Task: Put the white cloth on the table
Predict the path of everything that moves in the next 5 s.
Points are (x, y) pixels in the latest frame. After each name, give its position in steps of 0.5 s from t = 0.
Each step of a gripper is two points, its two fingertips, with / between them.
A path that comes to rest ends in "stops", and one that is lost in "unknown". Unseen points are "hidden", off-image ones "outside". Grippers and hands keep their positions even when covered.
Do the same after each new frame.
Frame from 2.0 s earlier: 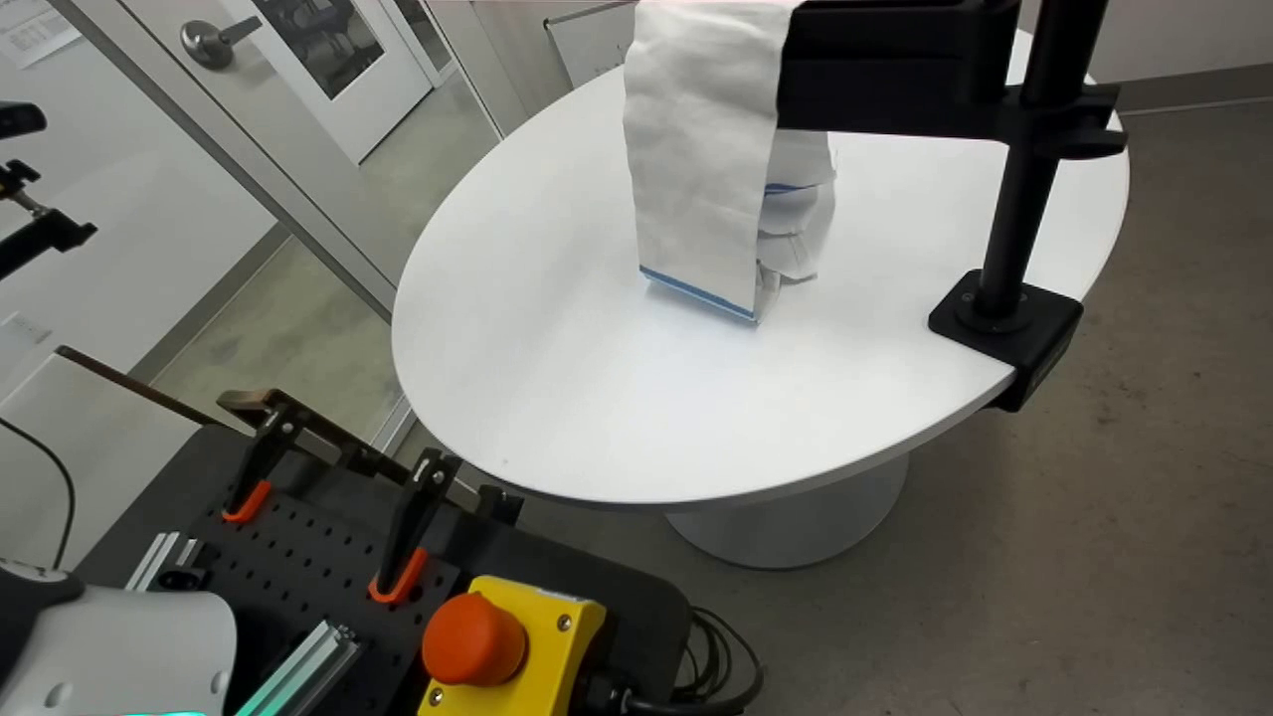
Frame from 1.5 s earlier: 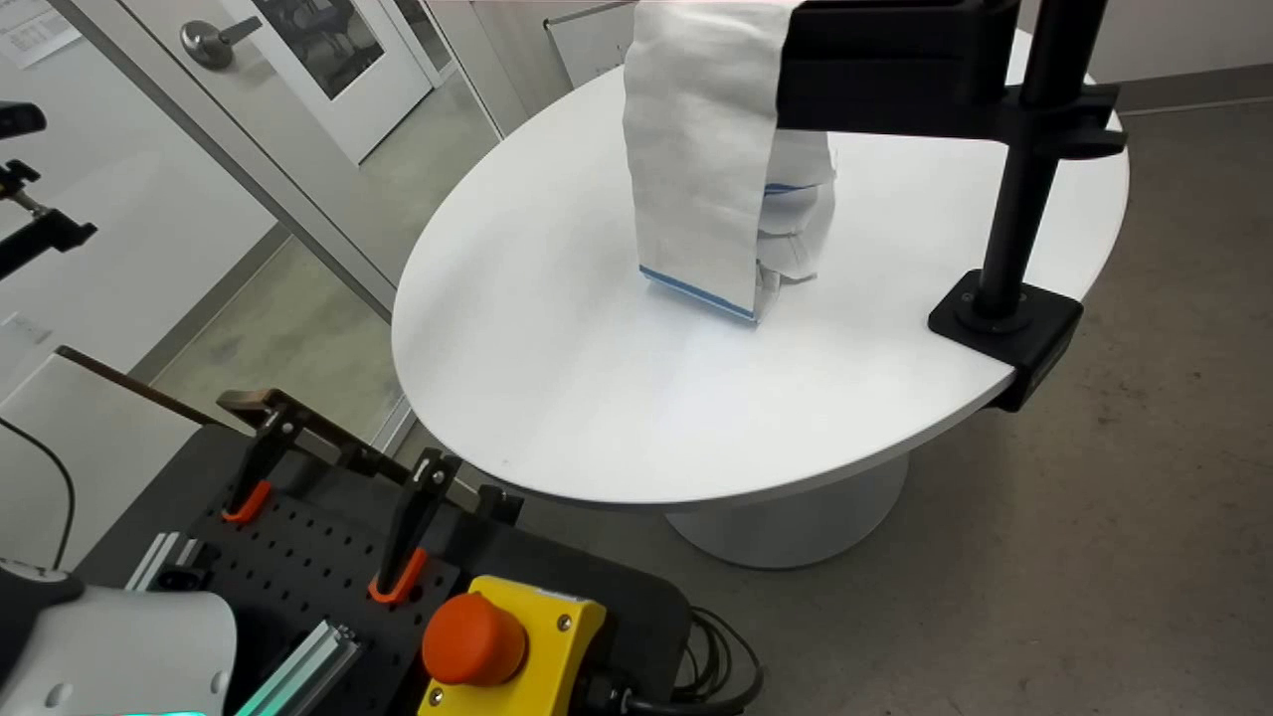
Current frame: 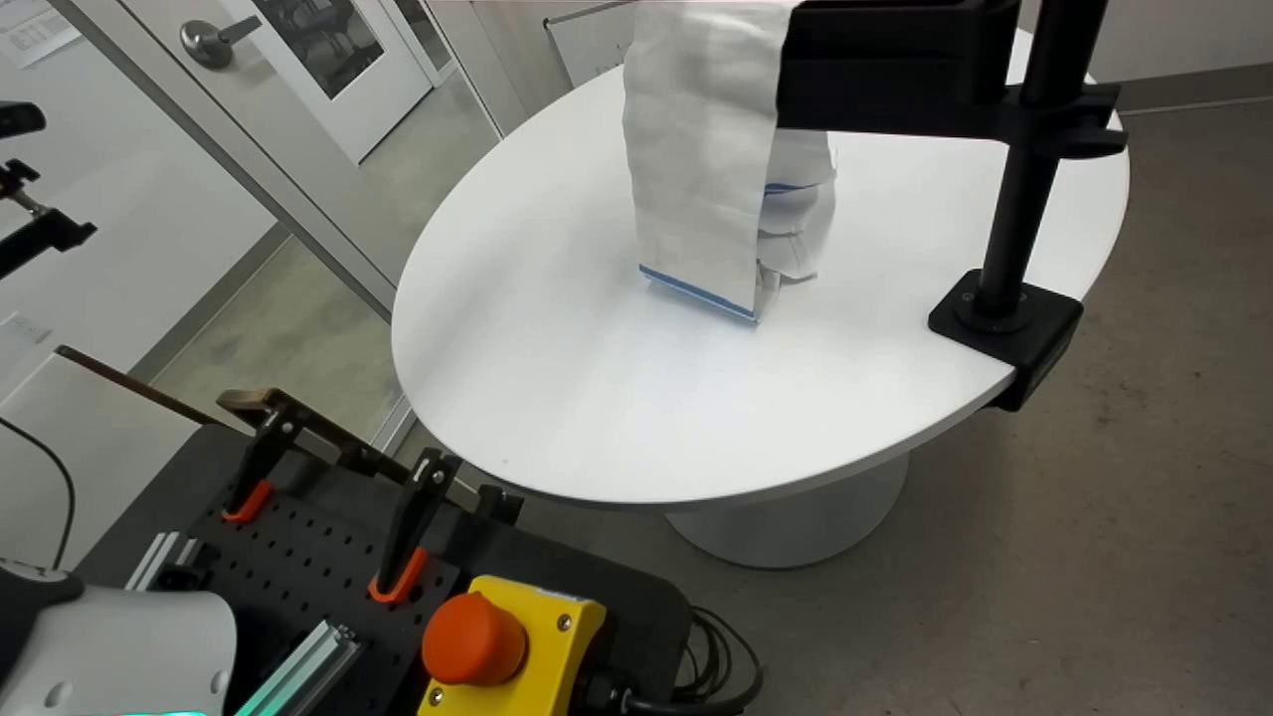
white cloth with blue stripes: (718, 155) (718, 155) (717, 155) (714, 151) (672, 103) (592, 77) (498, 79) (432, 115) (465, 172) (501, 207) (565, 311)
black robot gripper: outside (644, 26)/(686, 12) (650, 27)/(671, 18) (647, 20)/(658, 12) outside outside outside outside (350, 20)/(360, 12) (390, 57)/(401, 50) (423, 100)/(445, 73)

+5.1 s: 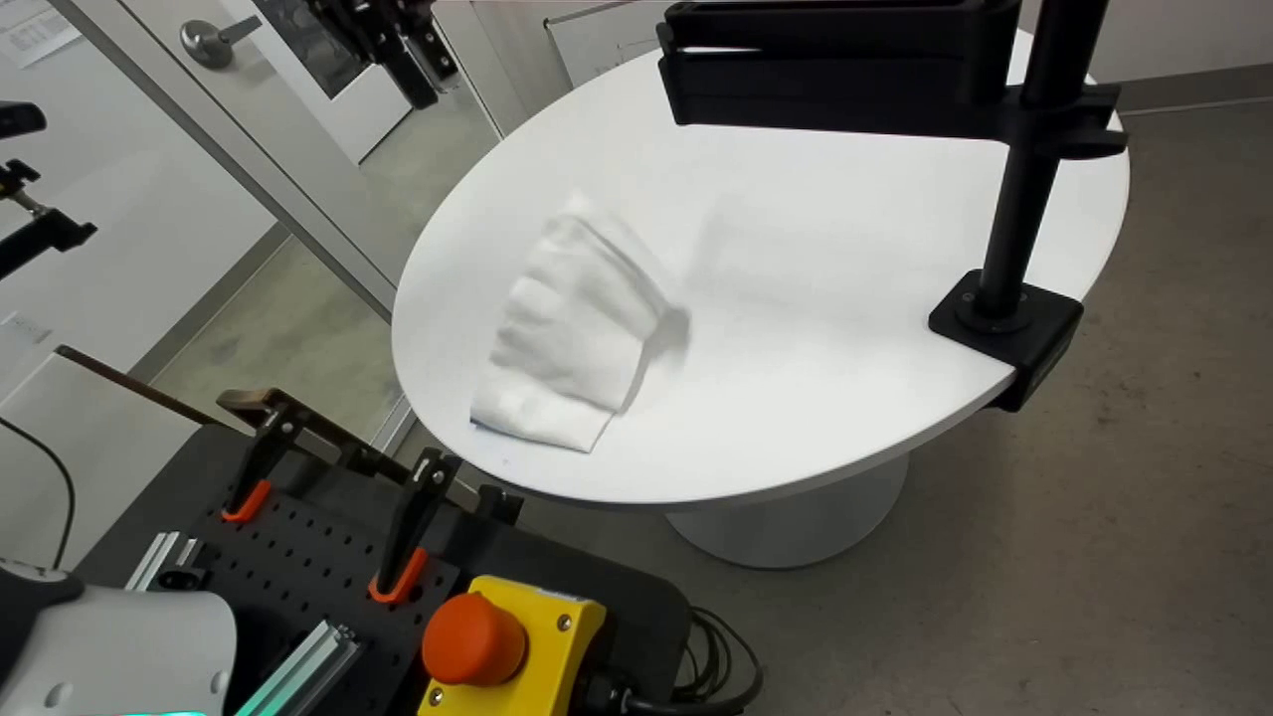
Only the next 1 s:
white cloth with blue stripes: (575, 330) (605, 328) (605, 328)
black robot gripper: (426, 105)/(449, 74) (399, 78)/(447, 39) (358, 24)/(412, 0)

